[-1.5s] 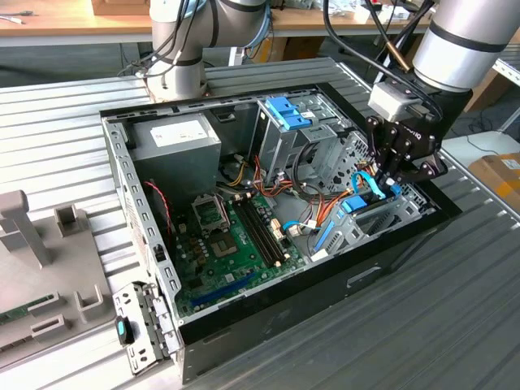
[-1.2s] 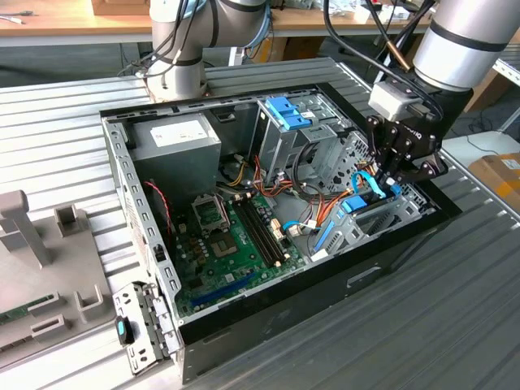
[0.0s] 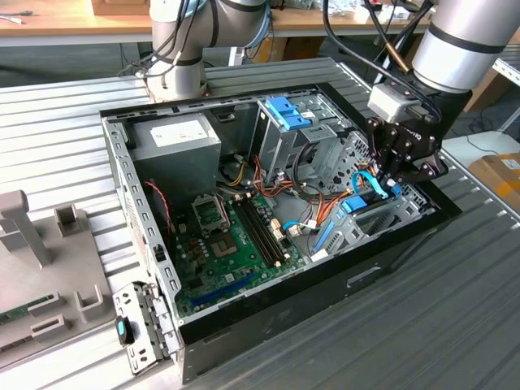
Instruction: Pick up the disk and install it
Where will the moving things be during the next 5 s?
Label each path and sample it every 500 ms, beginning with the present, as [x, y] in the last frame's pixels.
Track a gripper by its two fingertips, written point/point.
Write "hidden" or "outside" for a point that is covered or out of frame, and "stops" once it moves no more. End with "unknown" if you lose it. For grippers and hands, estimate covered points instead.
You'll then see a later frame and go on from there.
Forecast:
gripper: [379, 187]/[382, 190] [379, 184]/[382, 187] [379, 185]/[382, 188] [378, 187]/[381, 190] [377, 188]/[380, 191] [377, 188]/[380, 191] [376, 186]/[382, 192] [381, 180]/[387, 186] [388, 170]/[394, 176] [390, 165]/[397, 172] [393, 162]/[400, 169]

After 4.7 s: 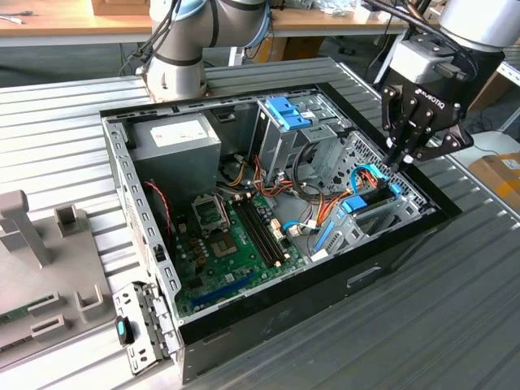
gripper: [392, 163]/[399, 169] [392, 164]/[400, 171] [391, 169]/[398, 176] [390, 167]/[397, 174] [392, 164]/[398, 170] [392, 164]/[399, 170] [392, 164]/[399, 170] [392, 165]/[399, 171] [390, 173]/[397, 180] [389, 178]/[396, 184] [385, 175]/[392, 181]

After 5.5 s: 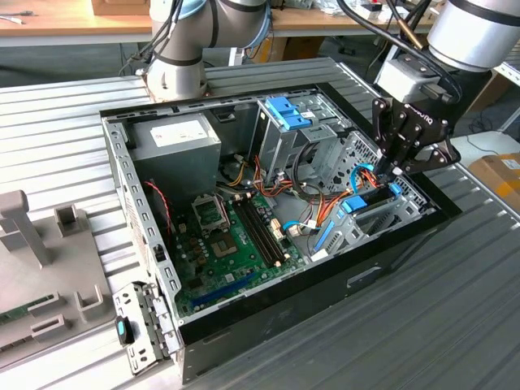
gripper: [383, 172]/[389, 179] [382, 172]/[389, 179] [382, 172]/[389, 179] [384, 174]/[387, 177] [384, 175]/[386, 178] [381, 179]/[384, 182] [382, 182]/[384, 185] stops

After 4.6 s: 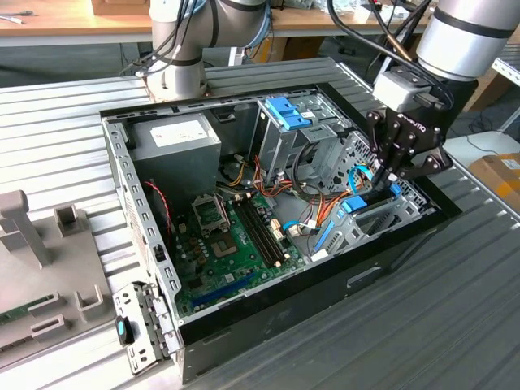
gripper: [381, 183]/[384, 185] [380, 185]/[383, 187] [384, 188]/[387, 190] [377, 182]/[380, 184] [373, 178]/[375, 180] [367, 170]/[369, 173] [368, 170]/[370, 172] [371, 173]/[373, 175] [377, 180]/[380, 182] stops

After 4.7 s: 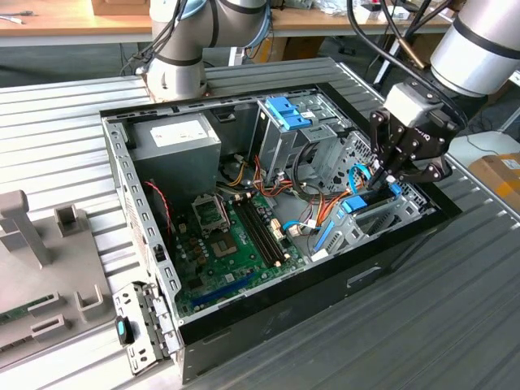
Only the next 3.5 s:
gripper: [379, 181]/[381, 184] [378, 181]/[381, 184] [377, 180]/[383, 186] [378, 172]/[388, 181] [382, 169]/[392, 179] [387, 164]/[397, 173] [390, 170]/[400, 180] [387, 175]/[397, 184]

